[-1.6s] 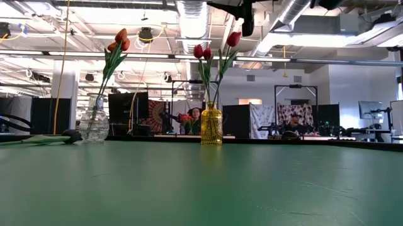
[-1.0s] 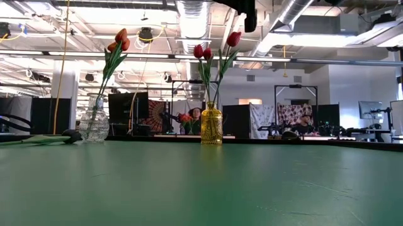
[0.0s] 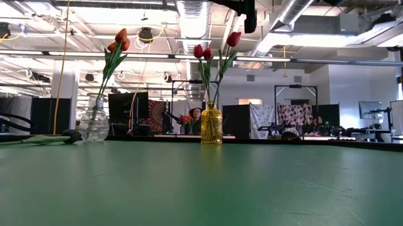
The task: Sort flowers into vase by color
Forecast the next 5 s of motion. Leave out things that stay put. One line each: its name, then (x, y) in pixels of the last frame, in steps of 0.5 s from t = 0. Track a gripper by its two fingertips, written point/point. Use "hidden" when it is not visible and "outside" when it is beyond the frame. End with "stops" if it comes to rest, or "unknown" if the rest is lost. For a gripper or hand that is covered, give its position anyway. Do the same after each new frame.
robot's left gripper: outside outside outside outside outside outside outside outside outside outside (55, 8)/outside
robot's right gripper: outside outside/(208, 0) outside/(208, 0) outside/(207, 5) outside/(206, 8) outside/(206, 8) outside/(206, 9) outside/(206, 8) outside/(205, 7) stops

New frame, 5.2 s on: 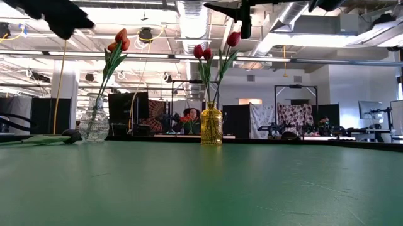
black tulip with green stem: (44, 139) (44, 139) (44, 139) (44, 139) (44, 139) (44, 139) (59, 128) (96, 100) (142, 20) (137, 30) hidden
robot's left gripper: (92, 26)/(86, 20) (77, 97)/(80, 94) (43, 114)/(48, 113) (33, 127)/(37, 128) (24, 136)/(29, 137) (18, 142)/(23, 145) (30, 142)/(30, 142) (87, 106)/(87, 106) (147, 15)/(147, 15) outside outside
robot's right gripper: outside/(204, 5) outside/(203, 3) outside/(203, 11) outside/(204, 20) outside/(205, 22) (200, 1)/(205, 23) (200, 2)/(205, 23) (200, 5)/(205, 25) outside/(204, 19) outside/(203, 12) outside/(203, 11)

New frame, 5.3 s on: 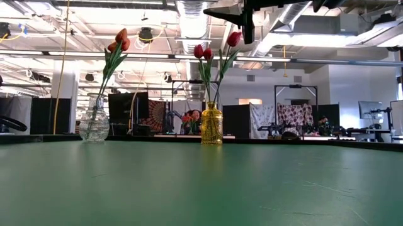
robot's right gripper: outside/(203, 12) outside/(204, 14) outside/(205, 16) outside/(205, 16) outside/(205, 16) outside/(205, 16) outside/(205, 16) outside/(206, 17) outside/(207, 19) outside/(206, 21) (202, 2)/(207, 24)

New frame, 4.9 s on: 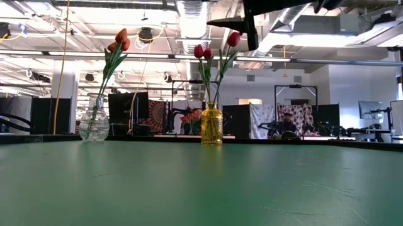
robot's right gripper: (202, 1)/(207, 23) (202, 2)/(207, 24) (202, 4)/(207, 26) (202, 8)/(208, 29) stops

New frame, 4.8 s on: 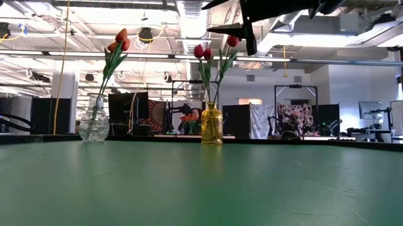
robot's left gripper: outside outside outside outside outside outside outside outside (69, 25)/(58, 11) (114, 12)/(110, 3) (124, 17)/(121, 7)
robot's right gripper: (202, 9)/(207, 30) (202, 9)/(207, 30) (202, 11)/(207, 31) (202, 12)/(207, 32) (202, 12)/(207, 32) (202, 12)/(207, 32) (202, 12)/(207, 32) (202, 13)/(207, 32) (209, 18)/(214, 34) (231, 35)/(235, 48) (255, 51)/(258, 65)

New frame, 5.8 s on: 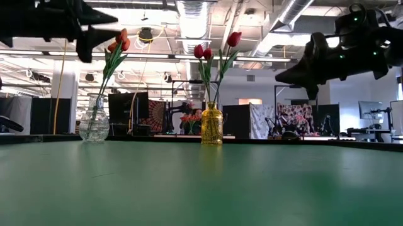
robot's left gripper: (121, 32)/(119, 21) (110, 48)/(110, 38) (106, 51)/(105, 41) (106, 51)/(105, 41) (106, 50)/(105, 40) (110, 56)/(108, 45) (112, 60)/(109, 50) (112, 67)/(110, 60) stops
robot's right gripper: (273, 78)/(273, 78) (283, 88)/(283, 88) (290, 91)/(290, 91) (302, 87)/(302, 87) (307, 80)/(307, 80) (307, 82)/(307, 83) (306, 77)/(306, 78) stops

